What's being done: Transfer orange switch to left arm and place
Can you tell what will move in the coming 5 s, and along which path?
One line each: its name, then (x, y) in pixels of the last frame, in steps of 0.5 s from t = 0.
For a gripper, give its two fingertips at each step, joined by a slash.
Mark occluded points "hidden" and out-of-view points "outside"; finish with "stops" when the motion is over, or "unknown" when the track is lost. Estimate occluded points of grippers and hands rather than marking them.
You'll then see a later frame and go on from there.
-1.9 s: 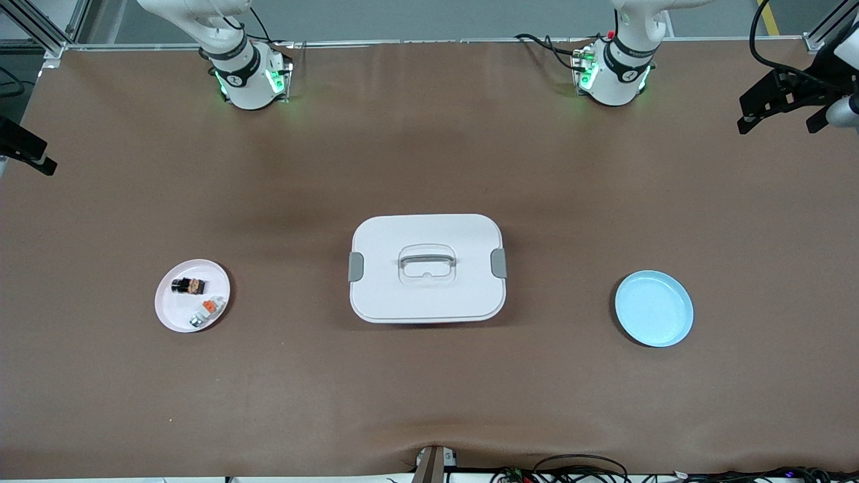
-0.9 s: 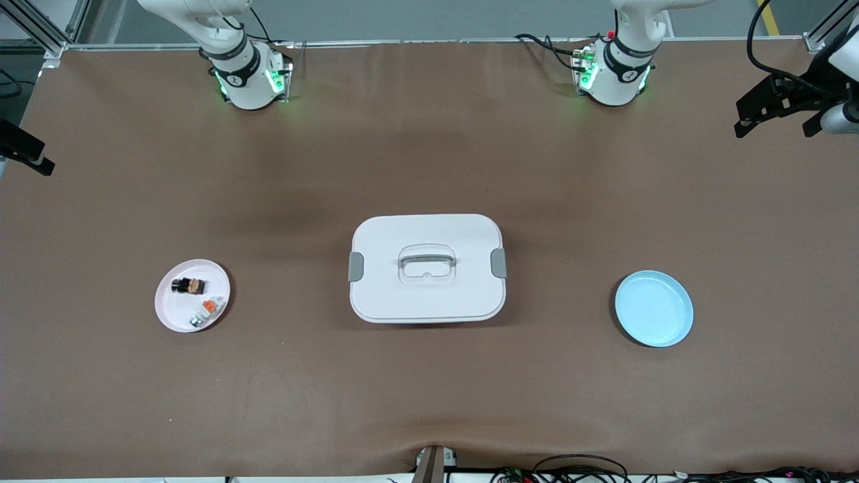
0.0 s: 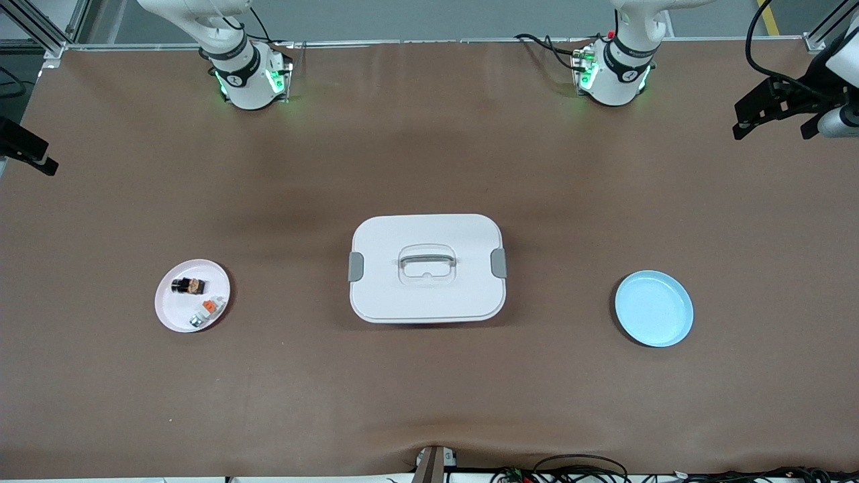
robot's left gripper: (737, 135)/(800, 134) (737, 138)/(800, 138) (734, 142)/(796, 142) (724, 146)/(785, 146) (723, 146)/(784, 147) (725, 145)/(787, 146) (728, 146)/(789, 147) (733, 147)/(795, 147) (737, 147)/(799, 146) stops
robot's right gripper: outside/(53, 170) outside/(53, 170) outside/(53, 170) outside/(56, 170) (5, 166)/(64, 162) (4, 165)/(63, 160) (7, 166)/(67, 160) (7, 165)/(66, 160) (7, 163)/(66, 160) (4, 163)/(63, 161) (7, 188)/(65, 187)

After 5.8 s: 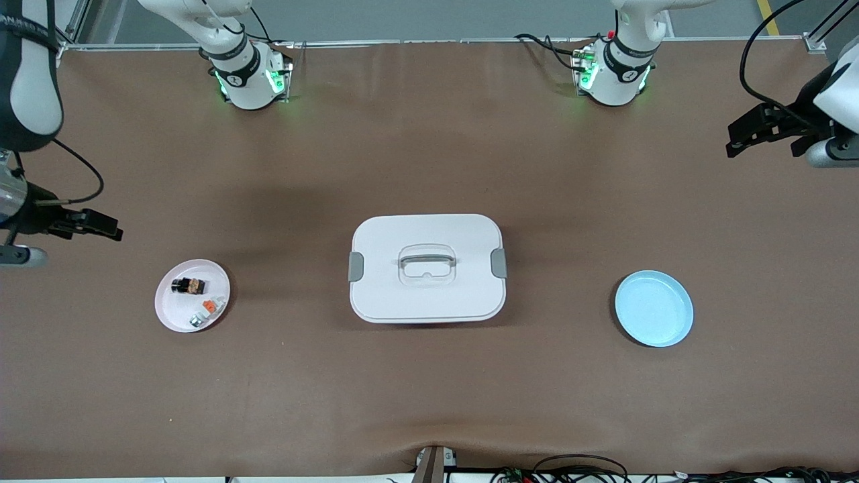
black and orange switch: (188, 286) (188, 286) (188, 286) (188, 286) (188, 286) (188, 286) (188, 286) (188, 286) (189, 284) (191, 281) (200, 263)
robot's left gripper: (730, 153)/(790, 152) (722, 164)/(781, 163) (712, 173)/(769, 173) (707, 179)/(763, 179) (704, 179)/(759, 180) (699, 180)/(753, 180) (695, 183)/(750, 184) stops
robot's right gripper: (73, 235)/(118, 236) (91, 245)/(134, 246) (109, 268)/(149, 267) (132, 282)/(169, 281) (152, 289)/(188, 288) (160, 288)/(195, 287) (165, 287)/(199, 285) (166, 286)/(200, 285) (172, 286)/(197, 285) (179, 281)/(203, 281) (178, 259)/(201, 262)

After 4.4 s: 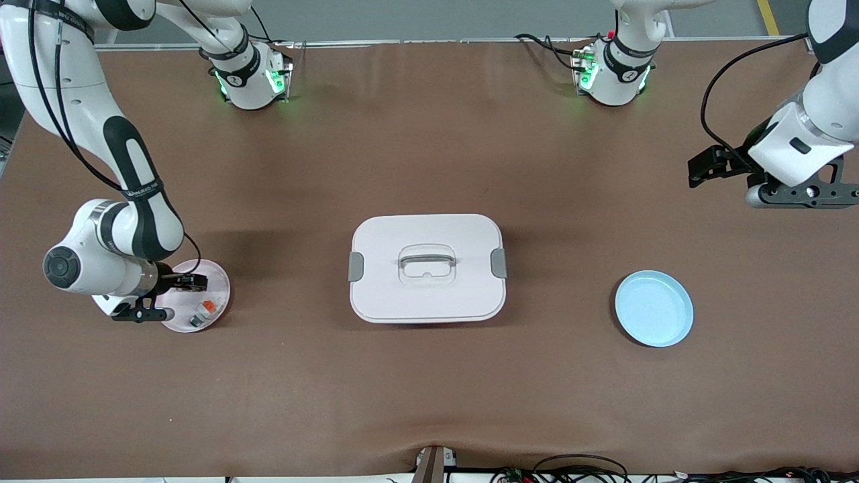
black and orange switch: (191, 283) (199, 264) (207, 246) (233, 232) (272, 223) (311, 214) (352, 207) (394, 204) (436, 200) (457, 200) (466, 203)
robot's left gripper: (693, 183)/(747, 184) (694, 184)/(748, 185) (696, 186)/(750, 186) (685, 185)/(738, 189) (633, 180)/(676, 193) (569, 163)/(613, 178) (524, 155)/(569, 166) (504, 152)/(547, 160) (474, 180)/(512, 183) (464, 186)/(497, 187) (459, 195)/(487, 196)
robot's right gripper: (177, 282)/(202, 282) (179, 262)/(202, 264) (189, 235)/(212, 246) (226, 218)/(246, 240) (271, 201)/(289, 230) (308, 189)/(323, 222) (351, 188)/(363, 225) (385, 186)/(393, 226) (436, 178)/(440, 219) (458, 169)/(462, 210) (467, 170)/(470, 210)

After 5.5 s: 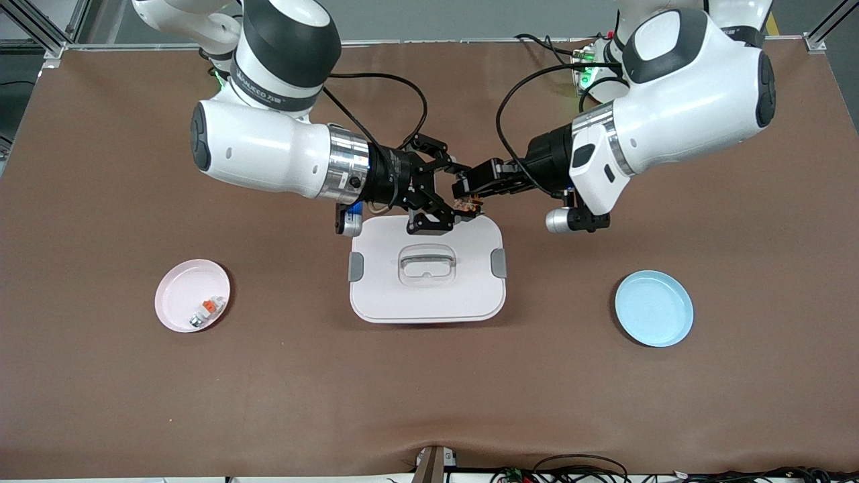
black and orange switch: (467, 207) (466, 208) (468, 208) (472, 210) (477, 212) (487, 217) (529, 230) (598, 255) (622, 273) (636, 290) (650, 308)
robot's left gripper: (455, 192)/(474, 193) (457, 194)/(470, 195) (457, 194)/(470, 195) (459, 193)/(473, 194) (466, 198)/(480, 199) (474, 201)/(488, 201) (510, 210)/(524, 210) (589, 243)/(605, 240) (637, 274)/(652, 269) (651, 303)/(664, 296) (651, 309)/(663, 302)
robot's right gripper: (469, 174)/(473, 215) (468, 177)/(471, 218) (468, 178)/(471, 218) (470, 176)/(473, 217) (468, 170)/(471, 224) (444, 184)/(454, 233) (340, 204)/(363, 243) (259, 221)/(291, 246) (165, 243)/(206, 252) (89, 251)/(139, 248) (57, 253)/(110, 251)

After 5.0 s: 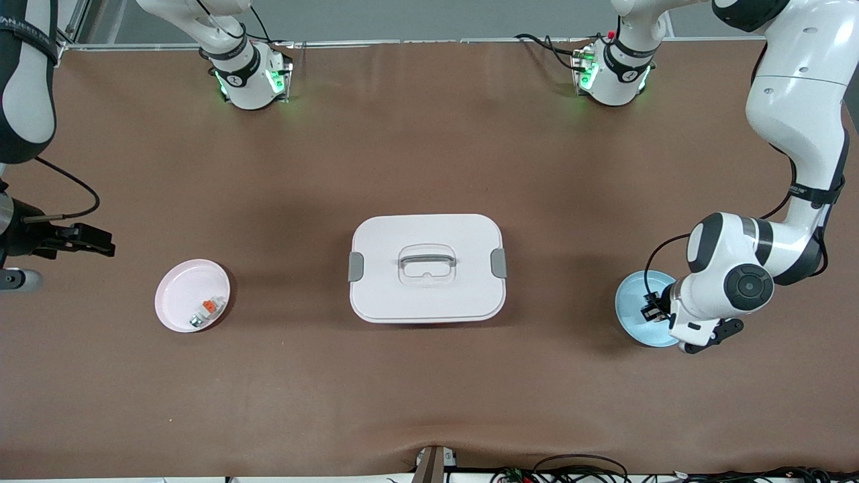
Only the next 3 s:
robot's left gripper: (651, 308)/(663, 302) (650, 315)/(678, 300) (704, 313)/(746, 295) (725, 278)/(780, 269) (762, 234)/(822, 231) (736, 193)/(795, 195) (730, 159)/(789, 161)
robot's right gripper: (56, 253)/(109, 251) (36, 233)/(88, 234) outside/(51, 210) outside/(53, 198) outside/(53, 184) (9, 179)/(64, 181) (12, 171)/(66, 174)

